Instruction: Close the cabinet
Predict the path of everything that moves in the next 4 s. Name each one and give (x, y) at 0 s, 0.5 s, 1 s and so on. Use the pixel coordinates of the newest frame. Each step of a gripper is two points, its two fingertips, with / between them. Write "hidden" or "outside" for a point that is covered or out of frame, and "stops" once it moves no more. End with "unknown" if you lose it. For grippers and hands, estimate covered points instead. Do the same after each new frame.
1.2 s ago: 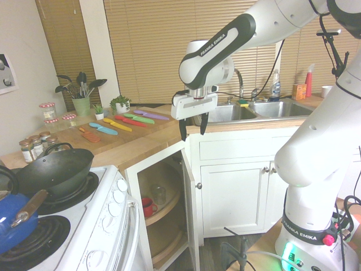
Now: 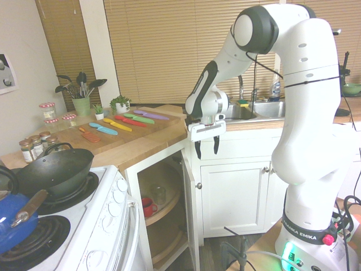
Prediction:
white cabinet door: (191, 212) (191, 212) (191, 212) (191, 212) (191, 212) (191, 212) (191, 212) (183, 211) (175, 210)
robot gripper: (200, 159)/(215, 154) (199, 167)/(214, 160) (199, 172)/(212, 164) (198, 173)/(210, 165) (199, 172)/(208, 166) (200, 171)/(204, 168) (200, 170)/(202, 169) (183, 173)/(185, 172) (166, 176)/(169, 174)

